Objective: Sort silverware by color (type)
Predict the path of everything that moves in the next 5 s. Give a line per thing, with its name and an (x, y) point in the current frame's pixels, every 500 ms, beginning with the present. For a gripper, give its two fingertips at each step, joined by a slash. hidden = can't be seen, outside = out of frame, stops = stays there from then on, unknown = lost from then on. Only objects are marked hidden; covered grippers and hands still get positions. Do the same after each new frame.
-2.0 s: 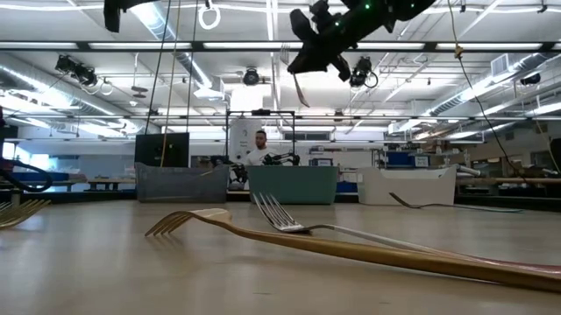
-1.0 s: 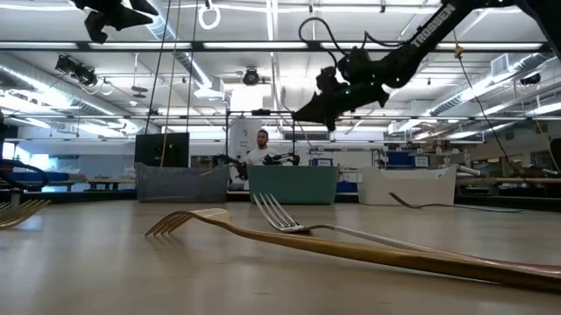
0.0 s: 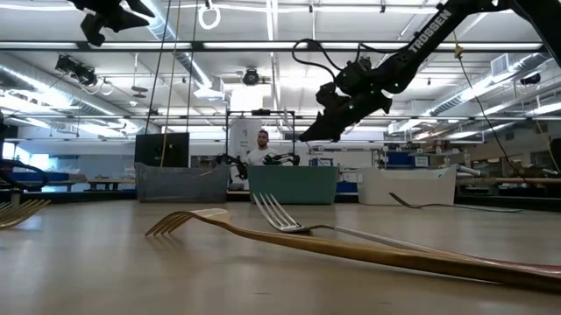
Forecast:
robot's left gripper: (151, 23)/(156, 16) (152, 24)/(158, 18) (162, 29)/(168, 25) (182, 41)/(183, 37) (112, 94)/(113, 87) (48, 99)/(53, 91) (14, 133)/(19, 126) outside outside outside outside
robot's right gripper: (299, 137)/(300, 137) (295, 144)/(296, 144) (294, 109)/(296, 110) (319, 78)/(322, 79) (345, 80)/(347, 82) (372, 83)/(375, 85) (379, 80)/(381, 82) (380, 76)/(381, 79) stops

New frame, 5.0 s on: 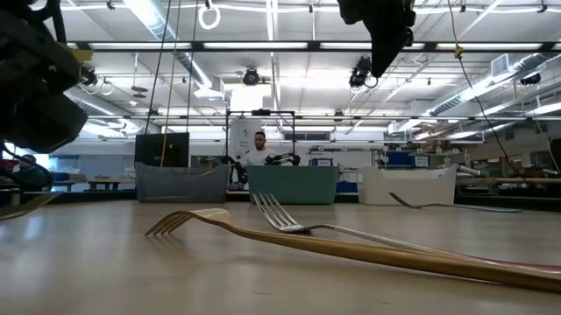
gold fork: (23, 207) (42, 161) (98, 121) (138, 115) (178, 110) (179, 143) (196, 176) stops
robot's left gripper: outside outside (131, 114)/(131, 113) (184, 104)/(184, 103) (184, 97)/(185, 97) (184, 138)/(186, 138) (192, 120)/(196, 121) (200, 59)/(206, 58) (196, 61)/(201, 60) stops
robot's right gripper: (376, 75)/(378, 78) (364, 77)/(367, 79) (346, 83)/(350, 84) (346, 91)/(350, 92) (352, 96)/(356, 97) (356, 100)/(360, 100) (363, 105)/(367, 105) (414, 138)/(417, 138) (438, 180)/(439, 180) (432, 199)/(434, 199) (440, 212)/(443, 211)

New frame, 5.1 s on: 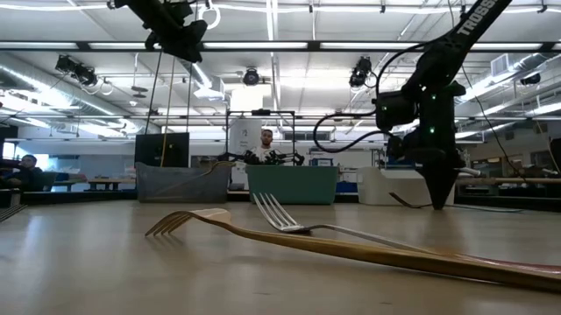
silver fork with blue handle: (451, 206) (424, 181) (398, 156) hidden hidden hidden hidden hidden hidden hidden hidden
robot's left gripper: (195, 61)/(201, 60) (196, 61)/(201, 60) (194, 64)/(199, 64) (193, 64)/(199, 63) (192, 64)/(198, 63) (198, 68)/(203, 67) (188, 84)/(192, 83) (148, 89)/(152, 87) (135, 76)/(138, 73) (109, 59)/(112, 53) (53, 33)/(56, 22)
robot's right gripper: (439, 212)/(441, 212) (397, 177)/(397, 177) (382, 151)/(383, 151) (386, 156)/(388, 155) (374, 143)/(377, 141) (359, 123)/(362, 121) (348, 94)/(351, 92) (342, 72)/(345, 72) (363, 80)/(367, 82) (377, 73)/(382, 76) (383, 66)/(388, 69)

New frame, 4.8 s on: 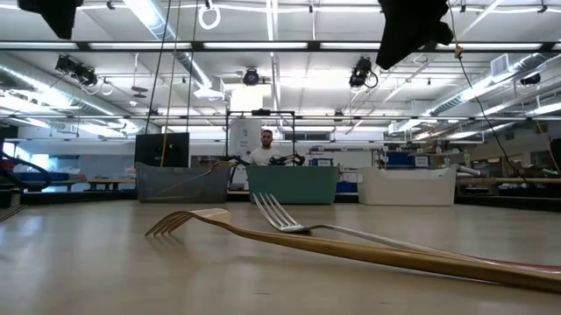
silver fork with pink handle: (8, 213) (8, 213) (8, 213) (8, 213) hidden (209, 33) (223, 57) (247, 97) (270, 137) hidden hidden
robot's left gripper: (68, 39)/(70, 30) (4, 19)/(8, 0) outside outside outside (146, 31)/(146, 30) (255, 44)/(256, 44) (268, 94)/(268, 94) (277, 147)/(278, 147) (272, 135)/(274, 133) (220, 93)/(222, 89)
robot's right gripper: (379, 67)/(384, 70) (396, 65)/(400, 69) (404, 55)/(407, 60) (405, 54)/(408, 59) (407, 52)/(410, 57) (402, 50)/(405, 54) (378, 69)/(383, 68) (366, 85)/(371, 85) (373, 95)/(379, 94) (375, 101)/(380, 101) (371, 102)/(377, 103)

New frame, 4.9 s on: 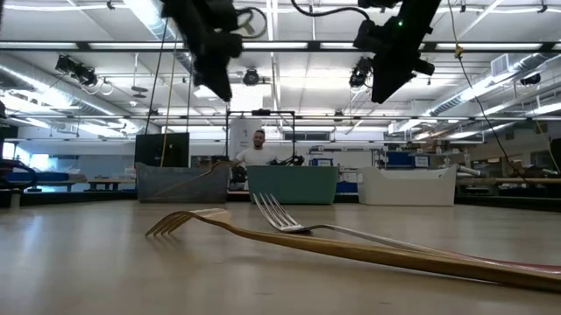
gold fork: (359, 252) (359, 252) (359, 252) (359, 252) (360, 249) (328, 178) (263, 46) (264, 60) (265, 73) stops
silver fork with pink handle: (394, 242) (394, 242) (394, 242) (394, 242) (392, 240) (379, 231) (361, 223) stops
robot's left gripper: (231, 101)/(233, 98) (200, 81)/(201, 74) (177, 57)/(174, 43) (148, 54)/(143, 39) (137, 59)/(130, 44) (140, 62)/(135, 47) (210, 72)/(211, 62) (237, 69)/(240, 62) (235, 61)/(238, 51) (234, 57)/(237, 46) (241, 56)/(243, 49)
robot's right gripper: (374, 102)/(379, 104) (360, 97)/(365, 103) (333, 83)/(336, 99) (241, 182)/(250, 191) (265, 258)/(275, 256) (267, 223)/(268, 224) (241, 49)/(242, 49) (256, 62)/(256, 62) (255, 68)/(255, 68) stops

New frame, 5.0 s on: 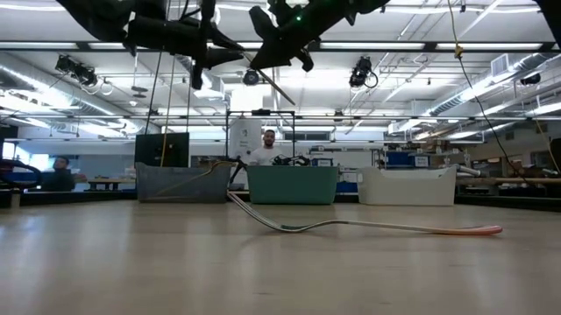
gold fork: (195, 178) (195, 178) (195, 178) (195, 178) (195, 178) (181, 178) stops
gold fork: (264, 75) (264, 85) (240, 91) (191, 129) (174, 136) (169, 147) (175, 171) (177, 179) stops
gray plastic bin: (182, 184) (182, 184) (182, 184) (182, 184) (182, 184) (168, 184) stops
robot's left gripper: (241, 56)/(243, 49) (245, 50)/(245, 50) (234, 63)/(234, 63) (199, 99)/(199, 99) (183, 116)/(183, 116) (179, 130)/(179, 130) (184, 138)/(186, 138) (187, 83)/(190, 80) (153, 53)/(155, 48) (129, 65)/(128, 57) (141, 47)/(137, 38)
robot's right gripper: (252, 65)/(252, 65) (251, 65)/(252, 65) (252, 61)/(258, 64) (266, 73)/(272, 76) (272, 79)/(278, 81) (273, 79)/(279, 81) (273, 79)/(279, 82) (281, 79)/(286, 80) (290, 91)/(294, 95) (300, 64)/(301, 74) (350, 100)/(345, 109)

